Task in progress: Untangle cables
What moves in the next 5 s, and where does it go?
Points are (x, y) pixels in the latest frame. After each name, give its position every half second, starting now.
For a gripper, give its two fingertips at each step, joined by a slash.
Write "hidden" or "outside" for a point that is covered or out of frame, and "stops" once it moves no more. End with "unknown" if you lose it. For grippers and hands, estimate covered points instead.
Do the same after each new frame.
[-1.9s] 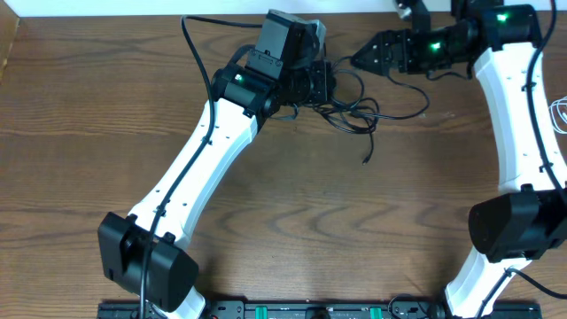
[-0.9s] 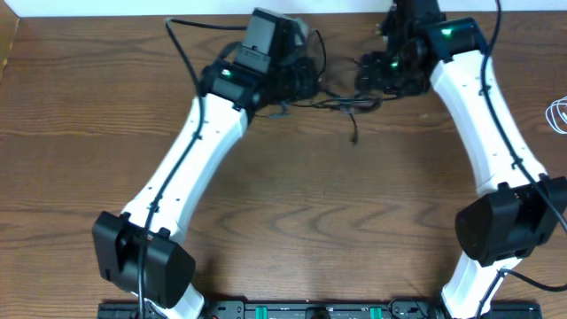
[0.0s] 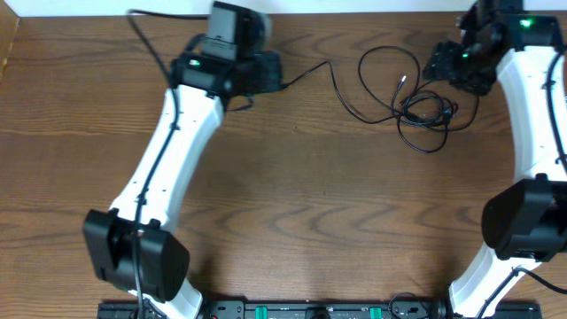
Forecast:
black cable: (408, 100) (408, 100) (407, 100) (404, 100) (398, 102) (396, 103) (393, 104) (388, 105) (381, 105) (377, 102) (384, 106)
robot's left gripper: (279, 74)/(282, 74) (372, 84)/(391, 91) (397, 103)/(420, 114) (360, 125)/(369, 130) (335, 121)/(336, 122) (315, 111)/(324, 114) (300, 106)/(309, 108) (308, 101)/(318, 103) (355, 84)/(371, 89) (374, 86)/(387, 94) (384, 68)/(397, 75)
robot's right gripper: (427, 74)/(457, 84) (493, 87)/(519, 107) (482, 89)/(509, 108) (471, 93)/(498, 111) (433, 89)/(463, 103) (394, 72)/(423, 86) (391, 93)/(402, 100) (380, 101)/(380, 101) (395, 64)/(395, 64) (396, 56)/(396, 56) (399, 51)/(399, 51)

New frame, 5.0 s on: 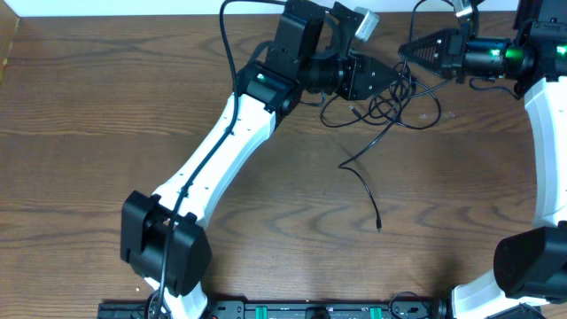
black cable: (384, 106) (379, 106) (371, 105) (363, 103) (321, 113) (288, 121) (288, 121) (288, 121) (288, 121) (299, 120) (322, 130)
robot's left gripper: (384, 68)/(397, 75) (386, 68)/(399, 69) (396, 90)/(404, 90) (351, 88)/(353, 88) (304, 41)/(306, 41) (285, 61)/(310, 63) (268, 76)/(294, 80) (269, 96)/(292, 99) (281, 112)/(282, 112) (304, 56)/(306, 56) (311, 43)/(313, 42)
robot's right gripper: (399, 51)/(399, 51) (399, 51)/(399, 51) (401, 50)/(401, 50) (428, 68)/(428, 68) (488, 94)/(488, 94) (449, 78)/(472, 89) (446, 81)/(475, 93) (446, 81)/(476, 93) (447, 81)/(477, 94) (412, 81)/(439, 89) (359, 80)/(380, 82)

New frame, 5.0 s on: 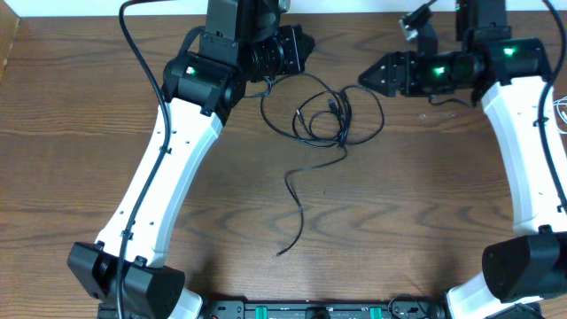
black cable: (322, 130) (322, 132) (322, 132) (322, 132) (322, 132) (329, 124) (345, 111) (345, 110) (349, 112) (356, 113) (363, 114)
robot's left gripper: (311, 43)/(313, 42) (304, 63)/(310, 62) (327, 105)/(348, 105) (338, 123)/(361, 125) (338, 122)/(357, 125) (346, 121)/(347, 121) (357, 76)/(359, 76) (359, 73)/(361, 73) (370, 77)/(372, 77) (337, 67)/(339, 67) (293, 63)/(295, 62)
robot's right gripper: (359, 80)/(380, 82) (378, 74)/(405, 80) (423, 75)/(456, 88) (428, 75)/(463, 89) (428, 76)/(463, 90) (426, 77)/(460, 91) (385, 74)/(418, 81) (373, 77)/(403, 82) (360, 80)/(389, 83) (398, 74)/(426, 82) (448, 76)/(478, 90)

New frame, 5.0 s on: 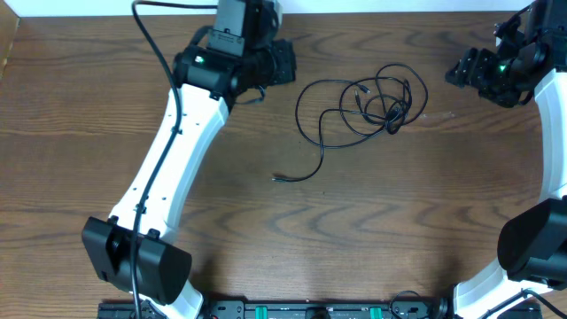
black cable: (363, 114) (363, 114) (363, 114) (363, 113) (357, 116) (367, 121) (350, 127) (333, 134) (328, 126) (322, 124) (325, 122)
robot's left gripper: (293, 63)/(295, 62) (347, 111)/(349, 112) (383, 129)/(395, 132) (384, 115)/(402, 119) (374, 129)/(376, 129) (384, 106)/(385, 107) (352, 103)/(353, 103) (355, 104)/(356, 105) (354, 76)/(355, 76) (356, 71)/(358, 71) (360, 64)/(361, 64)
robot's right gripper: (448, 76)/(478, 90) (446, 77)/(479, 92) (445, 80)/(478, 96) (445, 82)/(478, 98) (441, 81)/(474, 97) (396, 80)/(424, 88) (387, 90)/(414, 91) (361, 102)/(391, 96) (356, 100)/(384, 101) (347, 86)/(370, 95) (341, 94)/(362, 104)

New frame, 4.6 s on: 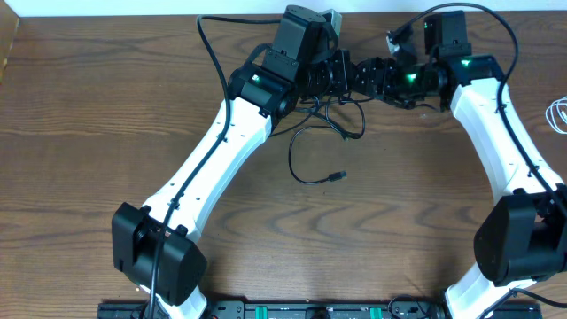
black cable: (321, 124) (326, 121) (339, 123) (346, 126) (346, 126) (346, 126) (346, 125) (344, 126) (338, 138) (332, 148) (330, 153)
robot's left gripper: (356, 71)/(358, 71) (357, 65)/(358, 65) (273, 28)/(274, 28) (286, 74)/(287, 74) (336, 107)/(345, 108) (345, 124)/(354, 125) (356, 110)/(366, 114) (338, 109)/(339, 109) (338, 73)/(339, 74) (344, 77)/(346, 77) (334, 69)/(336, 70)
robot's right gripper: (345, 83)/(368, 93) (344, 97)/(365, 107) (386, 103)/(407, 116) (395, 104)/(418, 116) (394, 105)/(419, 118) (394, 108)/(420, 121) (394, 110)/(421, 123) (385, 111)/(411, 121) (357, 112)/(380, 115) (348, 98)/(372, 102) (350, 98)/(375, 104)

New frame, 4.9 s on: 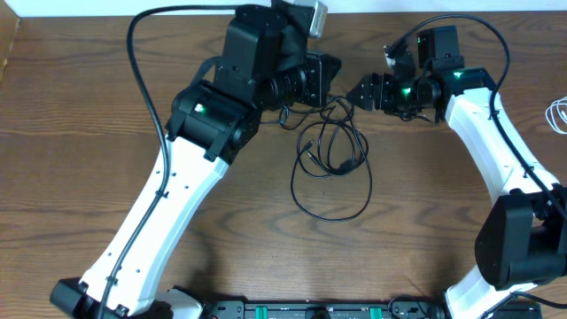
black cable: (330, 153) (330, 153) (330, 153) (330, 153) (330, 153) (330, 153) (328, 151) (321, 154) (316, 160) stops
robot's left gripper: (337, 64)/(339, 64) (321, 102)/(344, 105) (321, 122)/(343, 125) (320, 123)/(335, 126) (321, 123)/(332, 125) (325, 124)/(327, 124) (326, 104)/(328, 105) (326, 94)/(328, 95) (308, 90)/(310, 91) (216, 71)/(235, 69) (203, 77)/(222, 74)
robot's right gripper: (349, 97)/(373, 104) (366, 94)/(391, 106) (396, 97)/(421, 113) (397, 98)/(422, 113) (397, 99)/(423, 114) (397, 99)/(423, 114) (386, 102)/(412, 114) (368, 104)/(395, 114) (365, 103)/(393, 113) (308, 100)/(336, 113) (300, 117)/(312, 123)

